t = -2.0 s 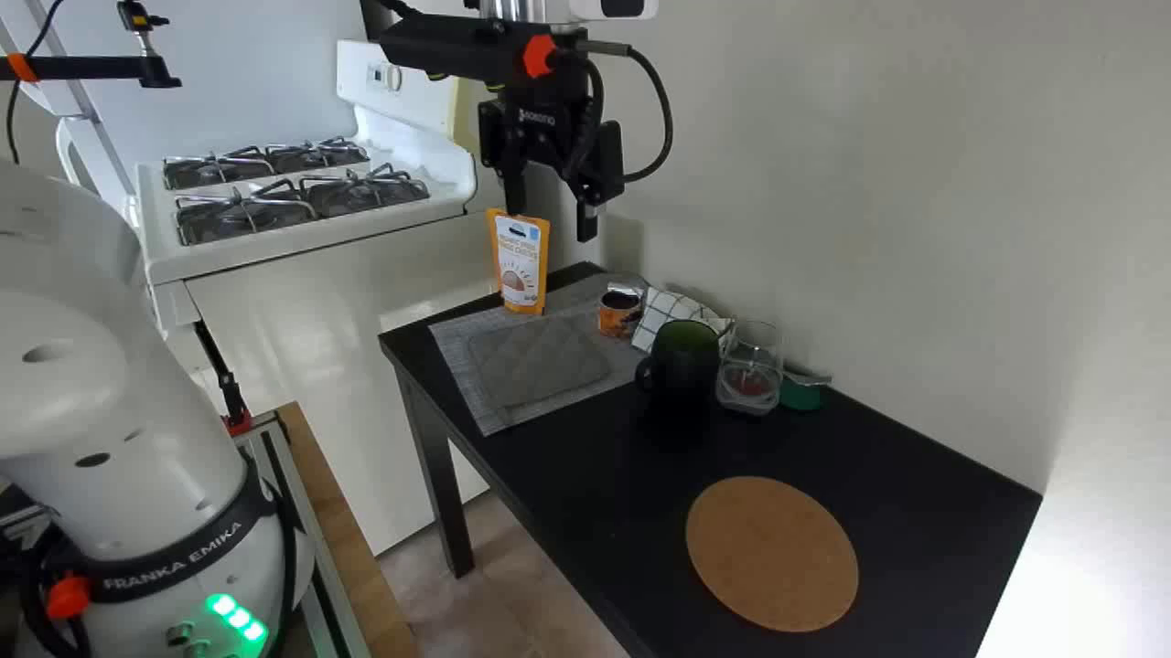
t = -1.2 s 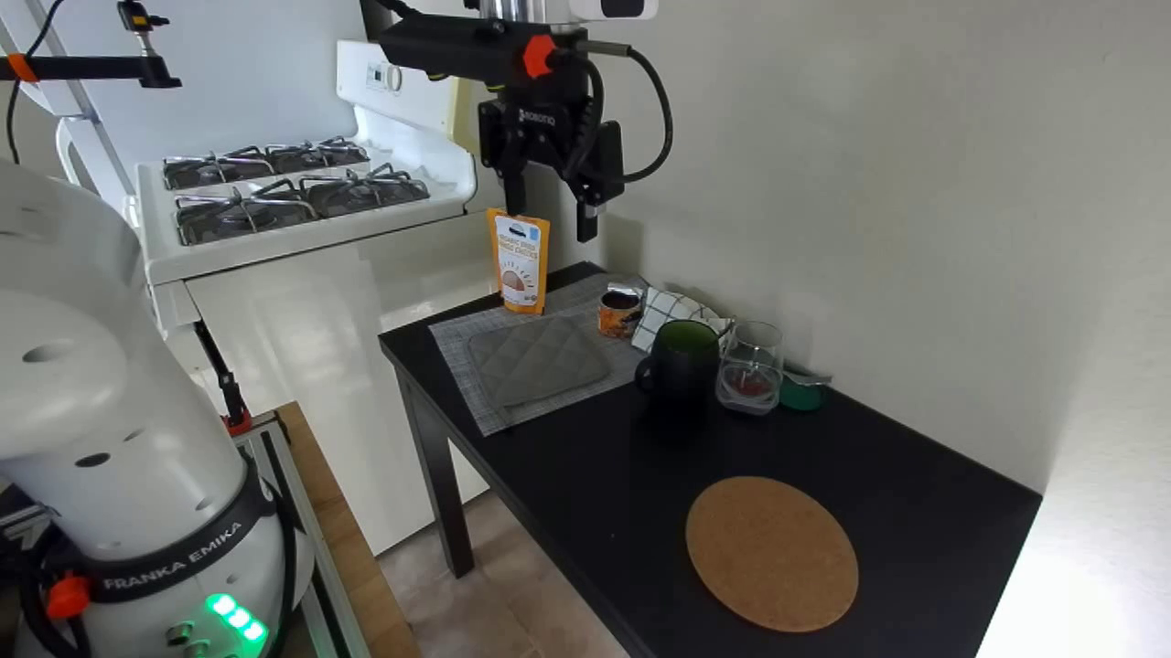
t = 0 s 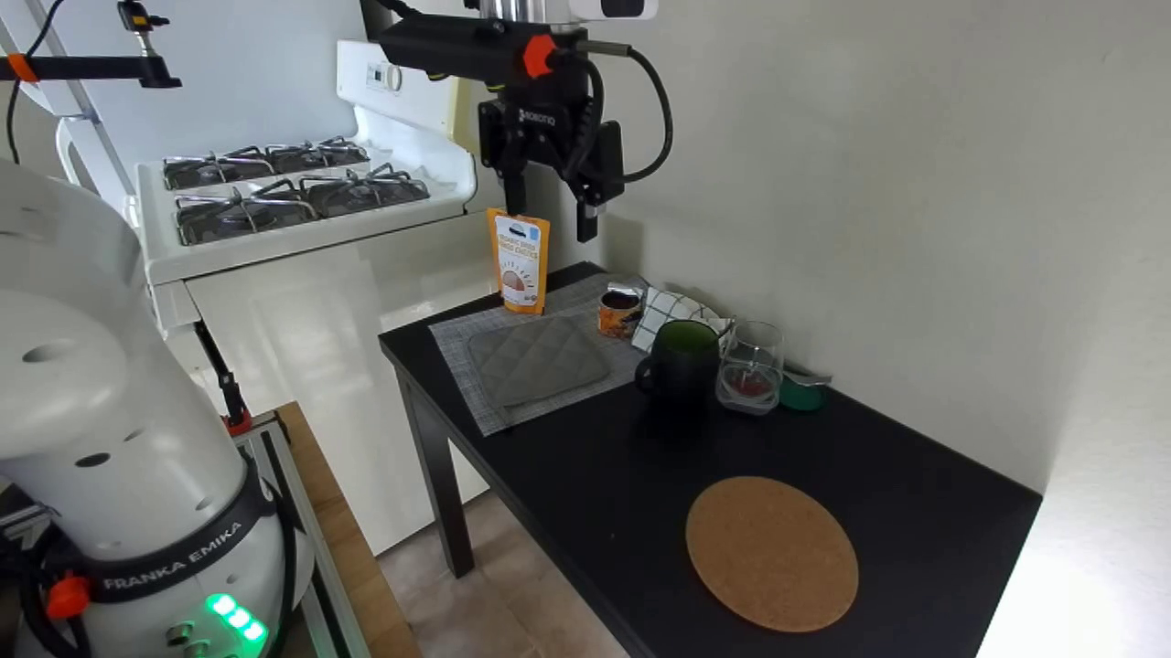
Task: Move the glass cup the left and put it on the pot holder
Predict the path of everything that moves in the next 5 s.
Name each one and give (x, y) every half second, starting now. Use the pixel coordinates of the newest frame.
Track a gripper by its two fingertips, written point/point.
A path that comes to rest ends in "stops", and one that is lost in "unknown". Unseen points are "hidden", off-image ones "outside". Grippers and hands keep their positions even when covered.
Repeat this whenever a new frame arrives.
gripper: (587, 239)/(521, 217) (615, 236)/(555, 208) (691, 319)/(624, 264) (704, 341)/(637, 281) (749, 390)/(694, 312) (836, 392)/(792, 317) (850, 364)/(807, 307) (849, 363)/(806, 309) (815, 350)/(777, 313) (806, 344)/(773, 312) (806, 342)/(773, 310)

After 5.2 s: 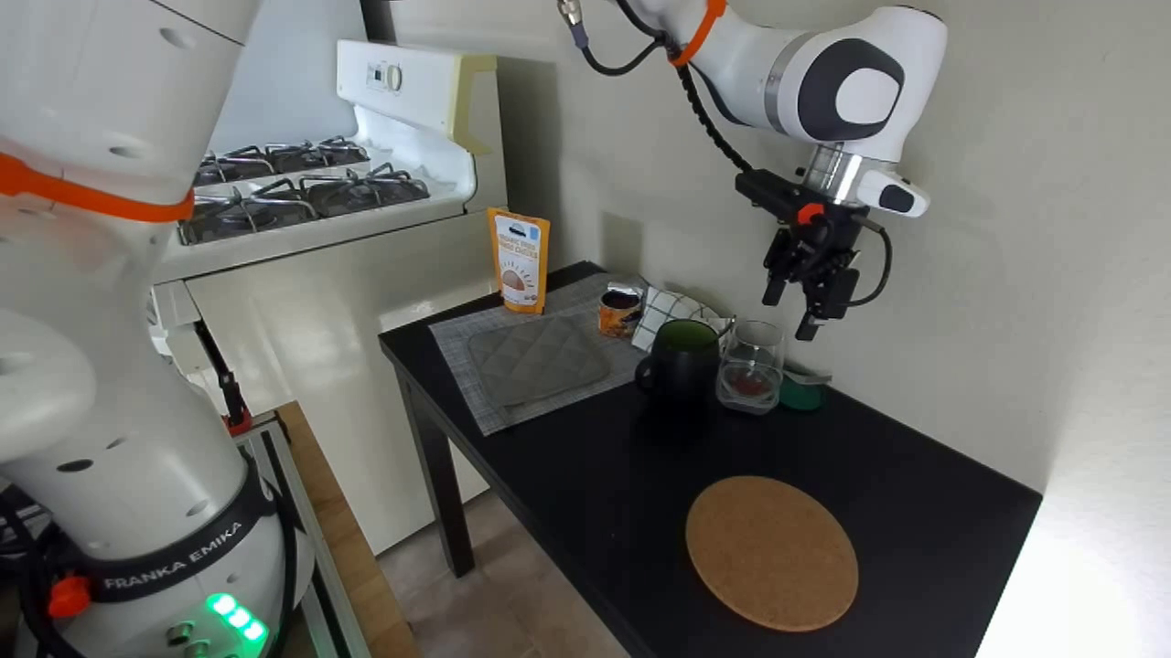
clear glass cup: (752, 360) (752, 360) (752, 360) (752, 360) (752, 360) (752, 360) (756, 360) (758, 357) (760, 344) (780, 322) (760, 269)
gripper: (804, 340)/(771, 309) (754, 323)/(730, 295) (742, 321)/(720, 292) (752, 332)/(731, 301) (774, 351)/(757, 316) (775, 379)/(761, 345) (784, 381)/(776, 361) (784, 365)/(784, 363) (776, 348)/(775, 346) (811, 319)/(810, 318) (794, 250)/(792, 250)

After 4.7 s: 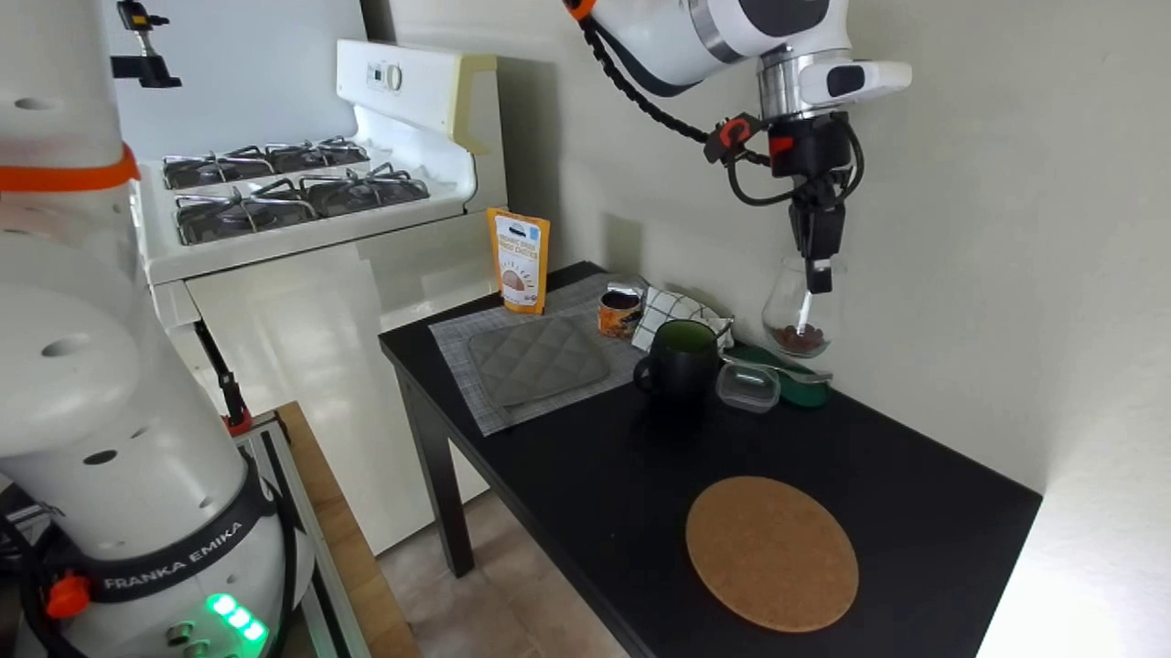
clear glass cup: (800, 307) (726, 235) (694, 223) (676, 216) (641, 205) (605, 195) (574, 196) (527, 225) (473, 285) (461, 319) (472, 328)
gripper: (823, 292)/(822, 291) (755, 219)/(753, 219) (730, 213)/(728, 213) (694, 189)/(692, 189) (627, 181)/(625, 181) (596, 170)/(595, 171) (600, 174)/(598, 174) (543, 204)/(542, 204) (470, 264)/(469, 264) (475, 306)/(475, 306) (479, 307)/(479, 307)

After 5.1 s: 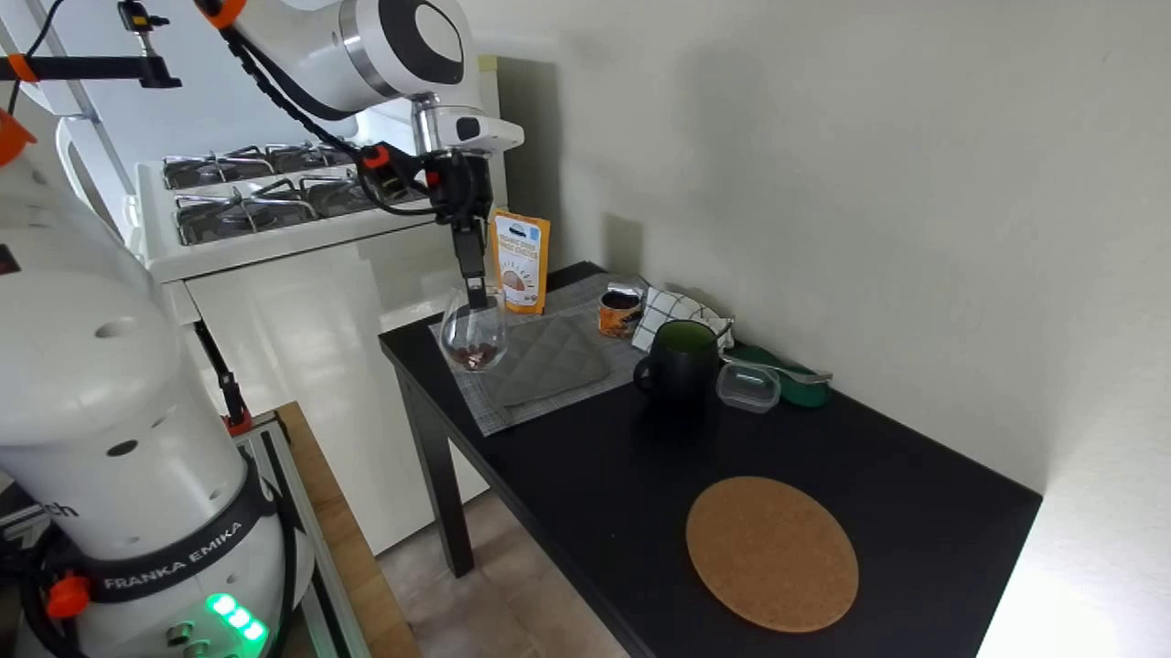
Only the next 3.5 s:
clear glass cup: (474, 329) (507, 321) (531, 305) (532, 305) (528, 309) (524, 314) (524, 321) (525, 330)
gripper: (483, 307)/(483, 307) (514, 297)/(514, 297) (539, 289)/(539, 288) (545, 289)/(544, 288) (551, 297)/(550, 297) (539, 300)/(538, 300) (529, 307)/(528, 307) (535, 314)/(532, 313)

